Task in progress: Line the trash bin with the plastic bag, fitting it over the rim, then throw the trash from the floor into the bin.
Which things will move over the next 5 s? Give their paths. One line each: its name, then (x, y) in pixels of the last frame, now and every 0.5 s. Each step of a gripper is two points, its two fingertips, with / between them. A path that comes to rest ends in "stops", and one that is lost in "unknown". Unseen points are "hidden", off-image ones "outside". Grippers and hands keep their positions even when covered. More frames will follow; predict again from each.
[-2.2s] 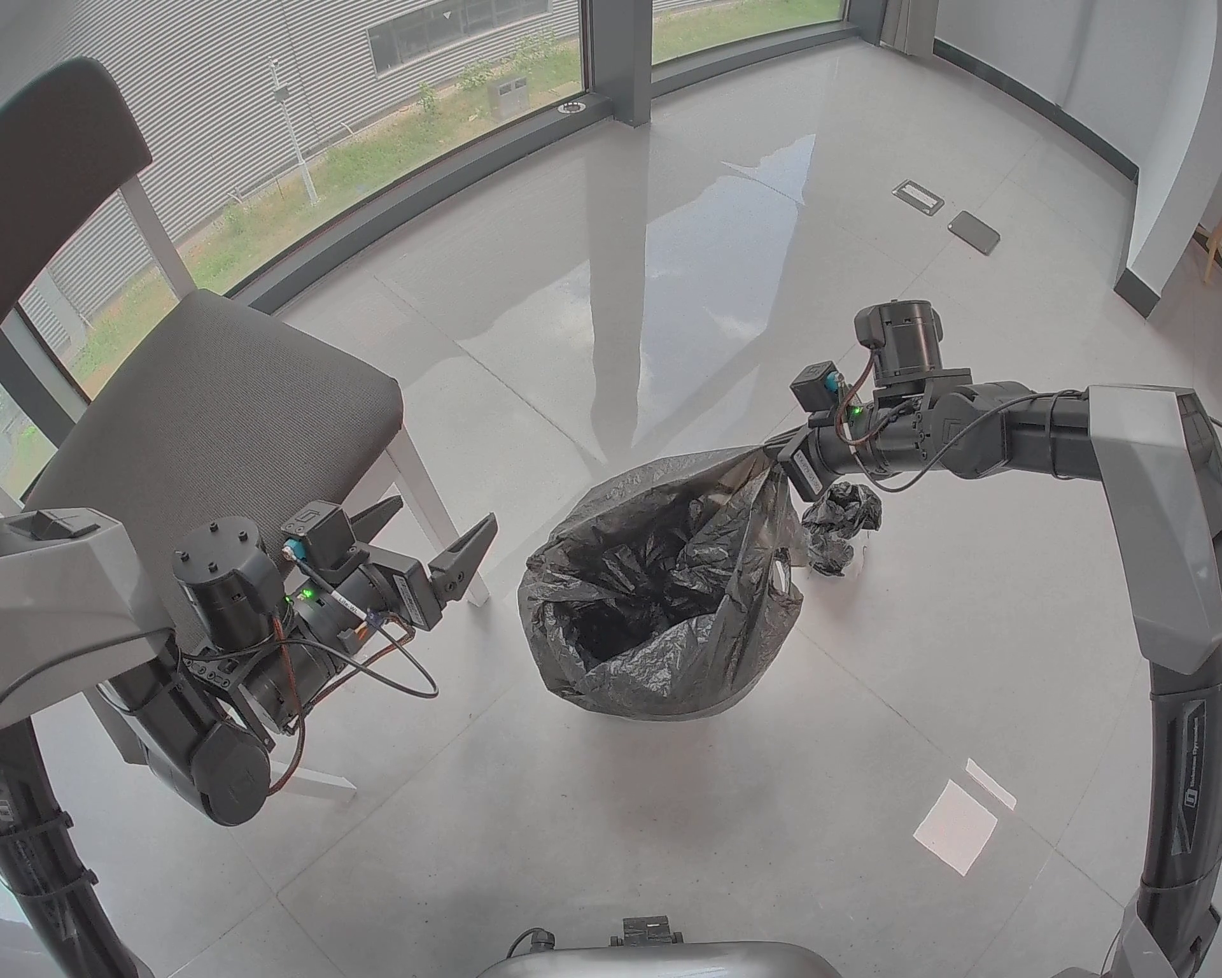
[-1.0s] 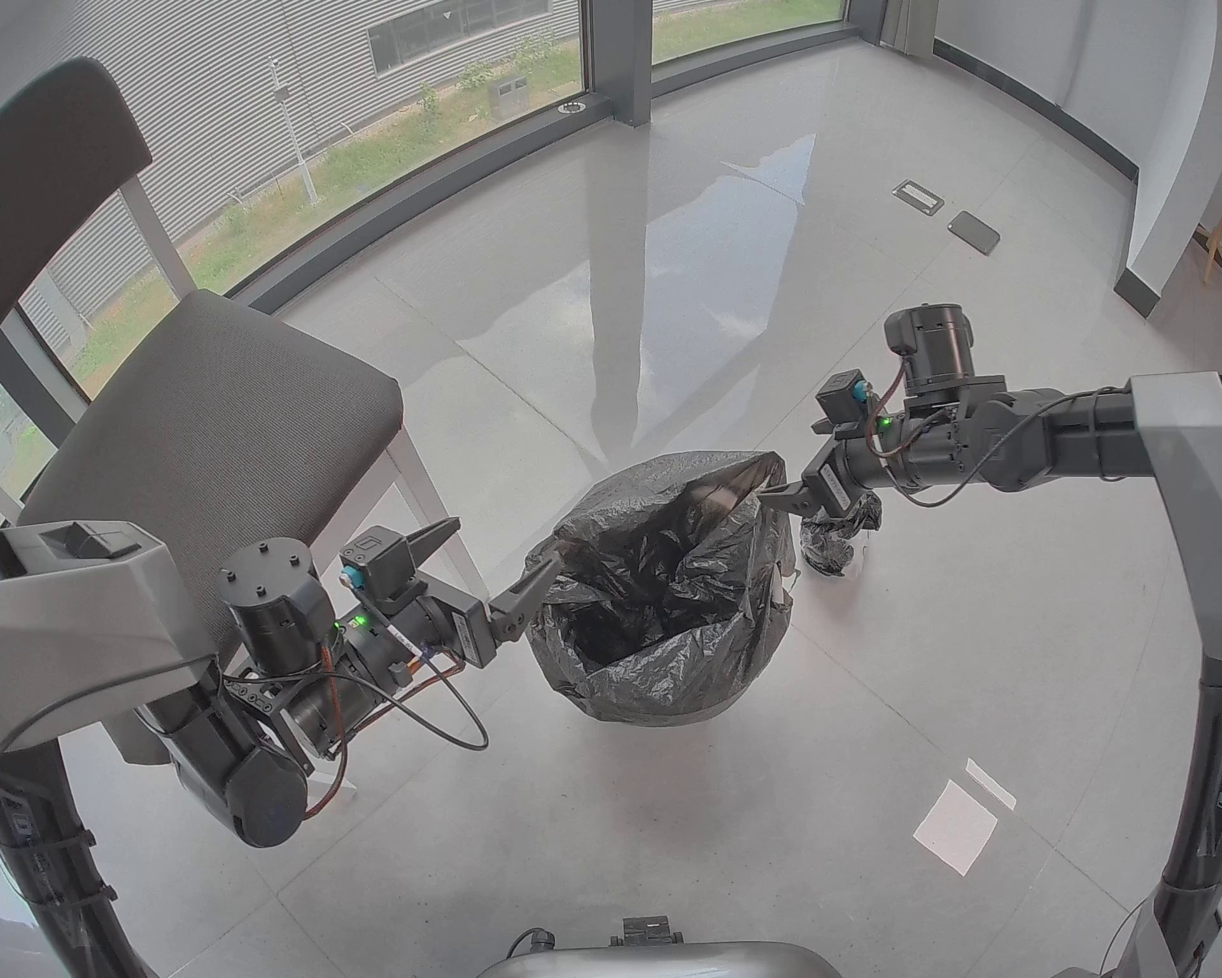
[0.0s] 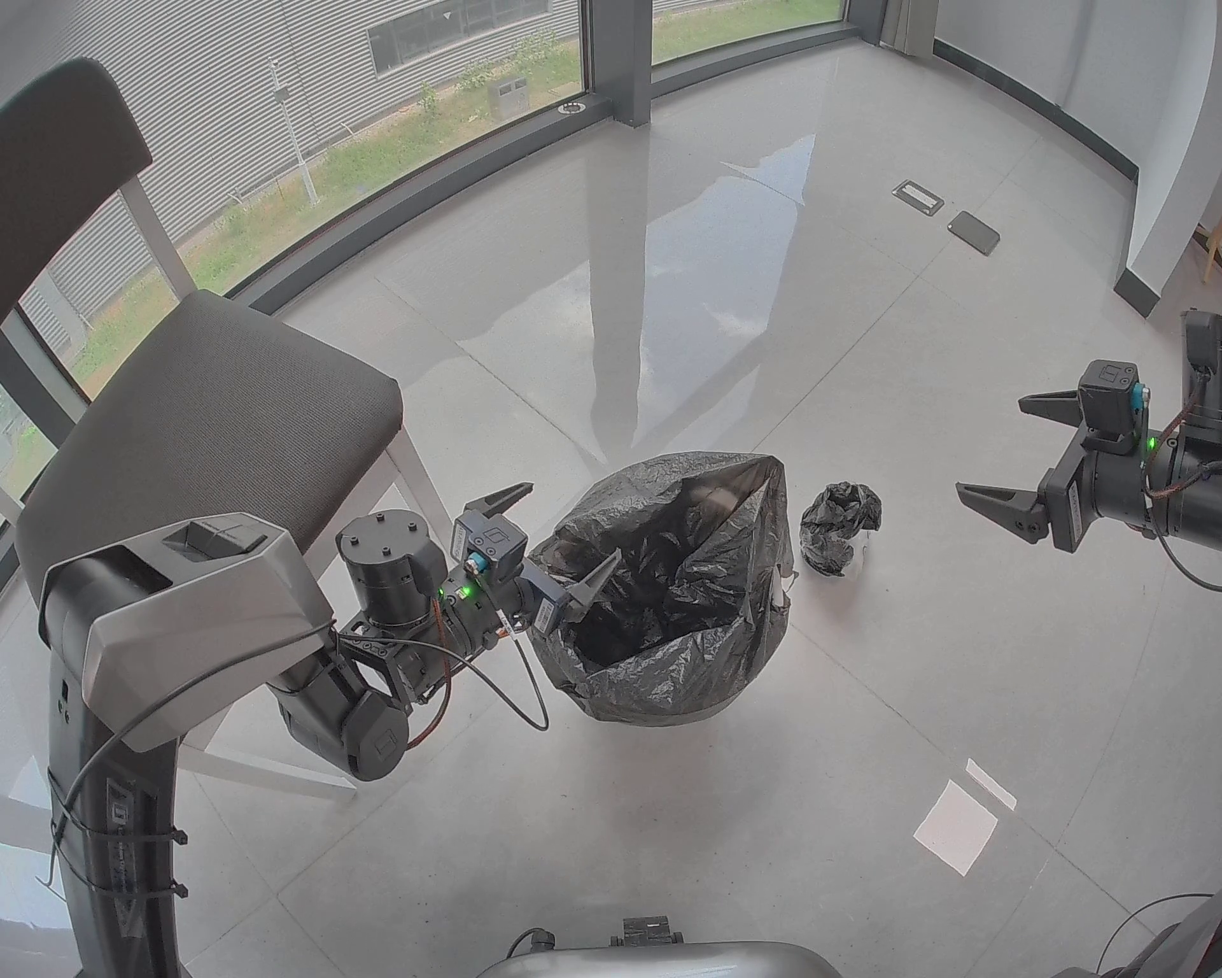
black plastic bin liner: (661, 588) (661, 605) (662, 622) (663, 636) (663, 636) (662, 634) (661, 626) (661, 622) (663, 636) (665, 650) (663, 657)
round trash bin: (661, 605) (661, 622) (662, 638) (663, 651) (663, 651) (662, 650) (661, 644) (661, 642) (665, 651) (669, 661) (663, 667)
crumpled black and white trash: (838, 527) (841, 540) (844, 553) (846, 564) stops
robot's left gripper: (535, 484)/(618, 552) (515, 463)/(607, 520) (523, 492)/(611, 564) (560, 502)/(634, 577) (590, 502)/(659, 575) (620, 544)/(635, 560) (627, 490)/(630, 493) (618, 454)/(622, 457) (624, 439)/(628, 442) (578, 431)/(661, 487) (555, 474)/(637, 527)

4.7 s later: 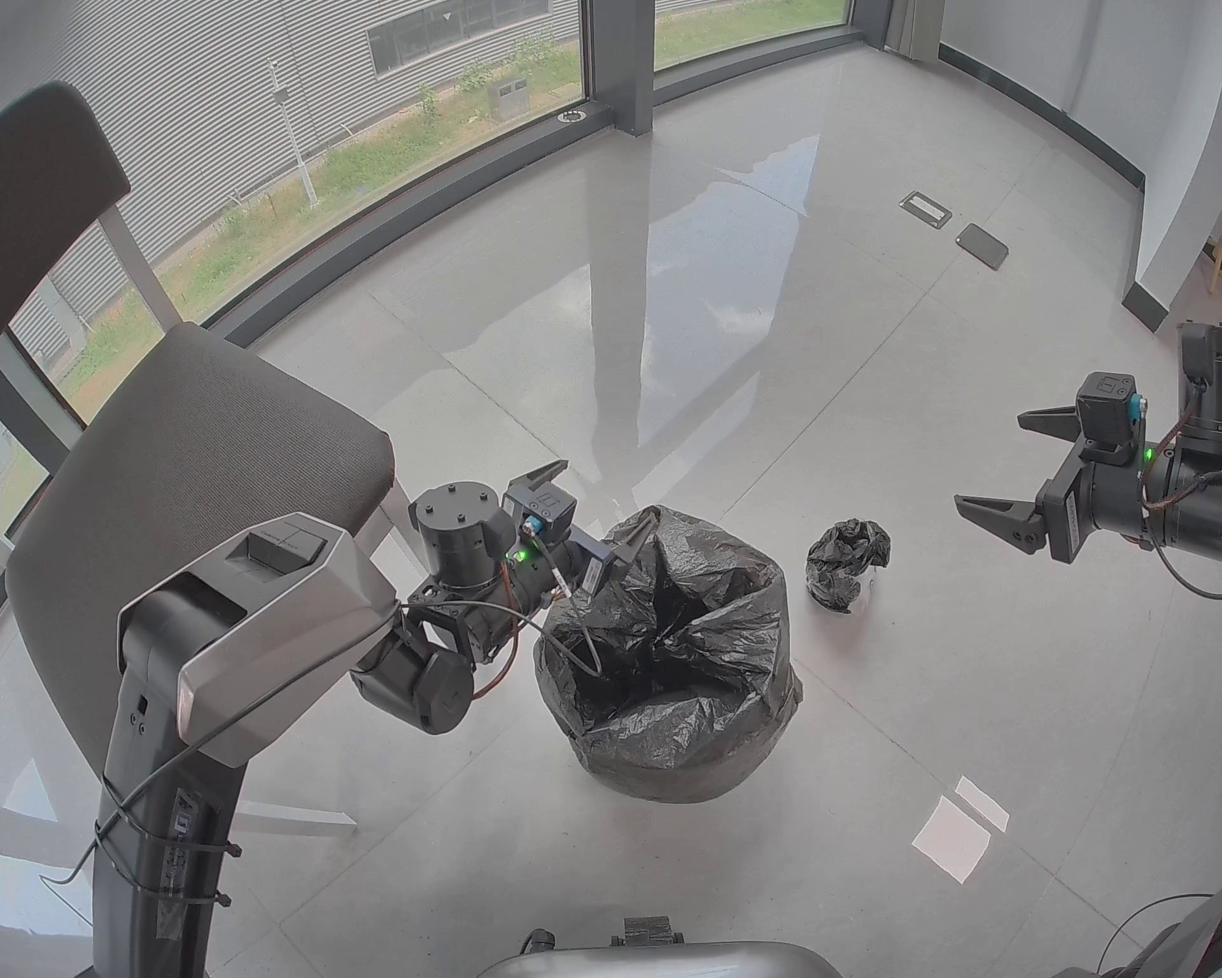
crumpled black and white trash: (846, 564) (846, 564) (846, 564) (846, 564) (846, 564) (841, 568) (846, 580) (850, 575) (849, 552) (833, 526) (818, 499)
robot's left gripper: (571, 462)/(652, 518) (546, 441)/(635, 490) (535, 460)/(631, 518) (531, 467)/(634, 533) (565, 481)/(671, 554) (579, 496)/(683, 570) (576, 508)/(678, 581) (572, 507)/(674, 577) (561, 501)/(663, 570) (551, 502)/(652, 569) (523, 503)/(622, 563)
robot's right gripper: (966, 493)/(1027, 421) (983, 486)/(1044, 416) (955, 525)/(1015, 473) (901, 603)/(954, 556) (872, 591)/(923, 548) (853, 581)/(891, 549) (878, 566)/(879, 565) (897, 540)/(898, 538) (895, 518)/(897, 517) (894, 483)/(895, 481) (885, 437)/(887, 435)

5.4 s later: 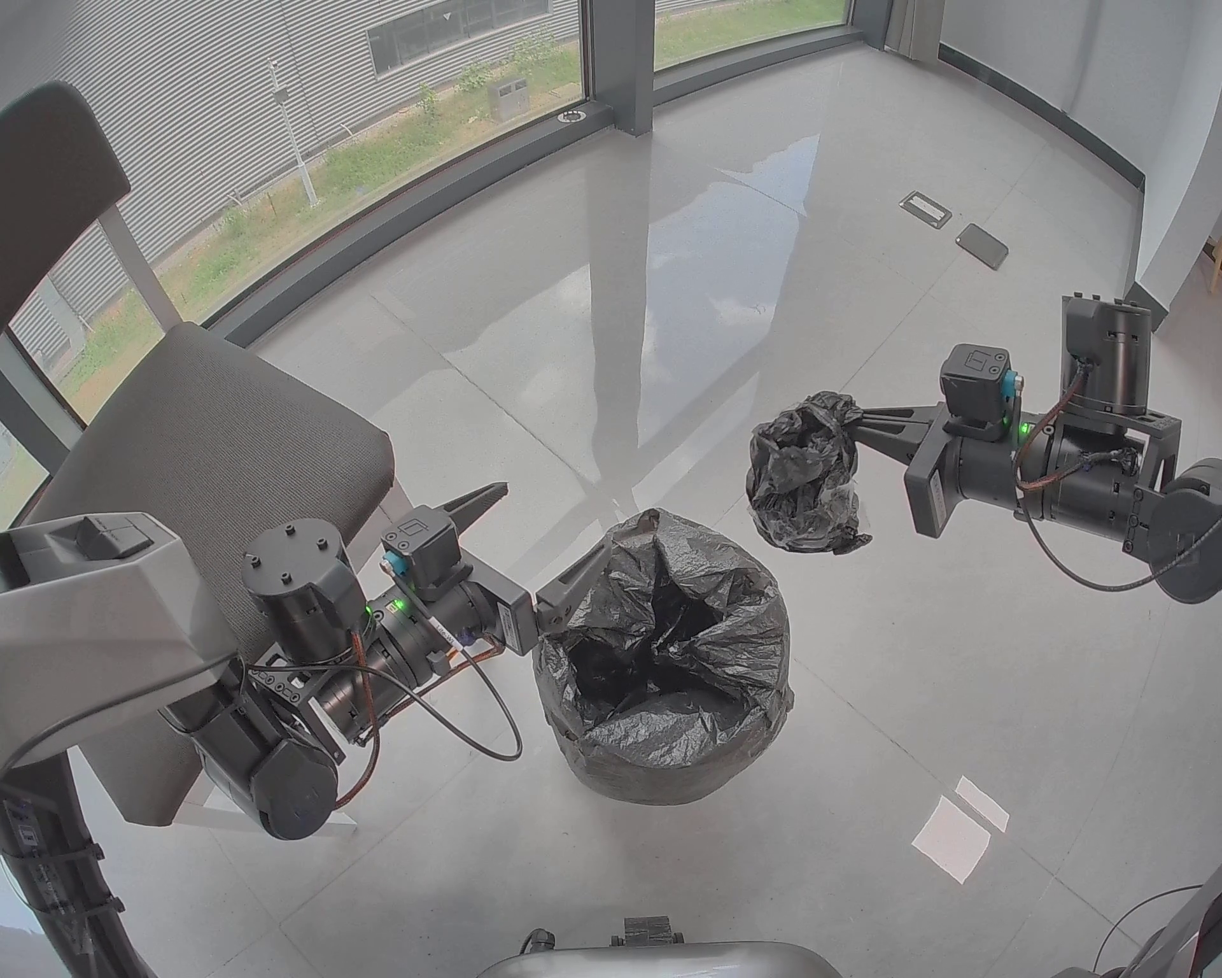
crumpled black and white trash: (806, 478) (741, 551) (696, 605) (664, 649) (661, 672) stops
robot's left gripper: (508, 487)/(608, 545) (497, 457)/(602, 516) (475, 421)/(587, 482) (466, 417)/(579, 478) (463, 431)/(575, 491) (501, 510)/(611, 595) (506, 543)/(618, 656) (167, 453)/(273, 519) (27, 660)/(108, 737) (35, 768)/(119, 836) (72, 813)/(170, 877)
robot's right gripper: (854, 420)/(856, 417) (786, 482)/(788, 479) (748, 544)/(749, 541) (699, 605)/(754, 497) (710, 610)/(770, 496) (807, 542)/(877, 443) (1014, 467)/(1090, 418) (1143, 524)/(1210, 488) (1196, 703)/outside (1129, 850)/(1187, 783) (1123, 856)/(1196, 774)

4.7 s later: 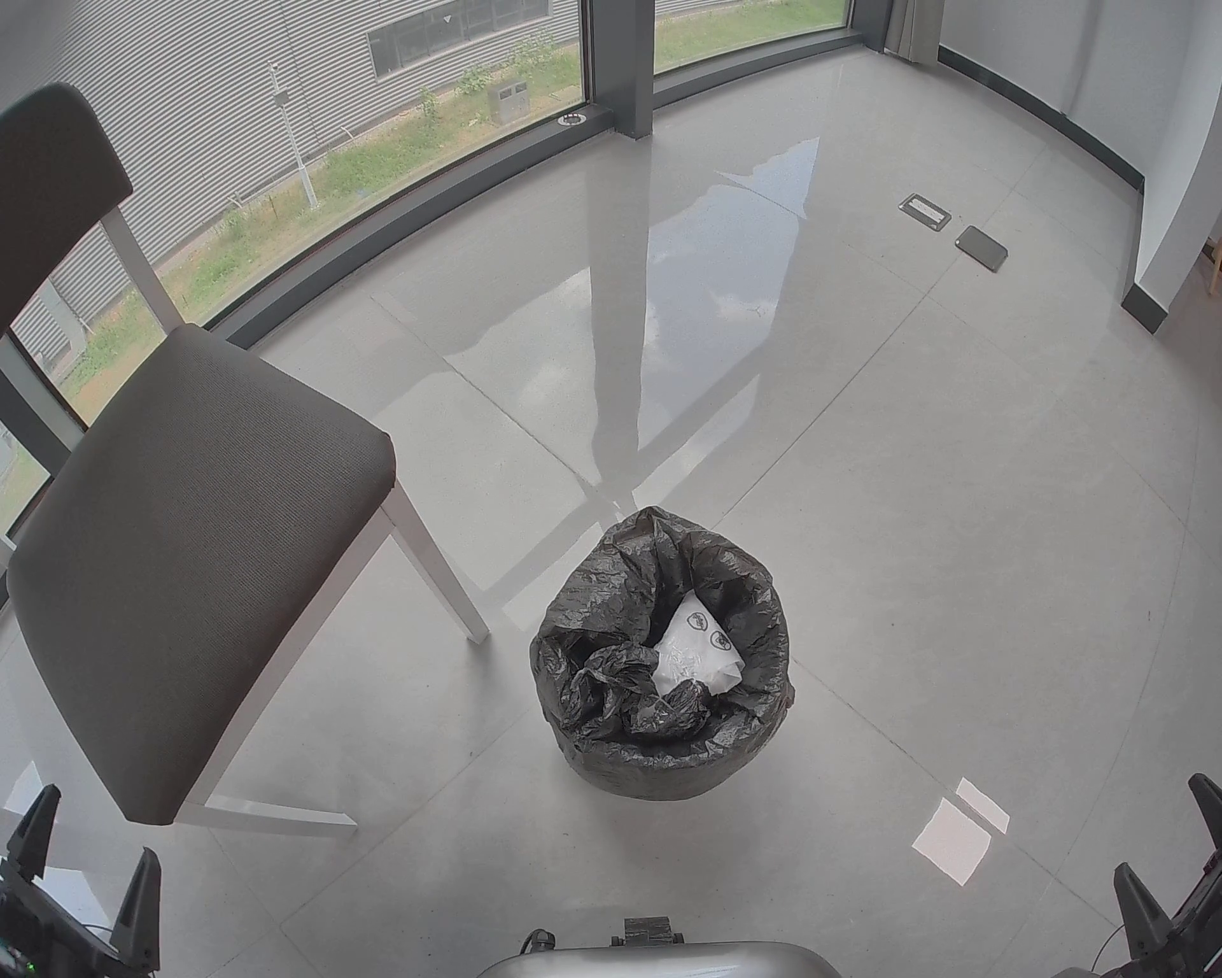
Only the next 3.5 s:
robot's left gripper: (58, 795)/(152, 861) (74, 815)/(168, 875) (73, 816)/(165, 871) (76, 818)/(163, 870) (60, 815)/(145, 854) (70, 827)/(160, 869) stops
robot's right gripper: (1124, 857)/(1191, 778) (1142, 829)/(1214, 763) (1160, 807)/outside stops

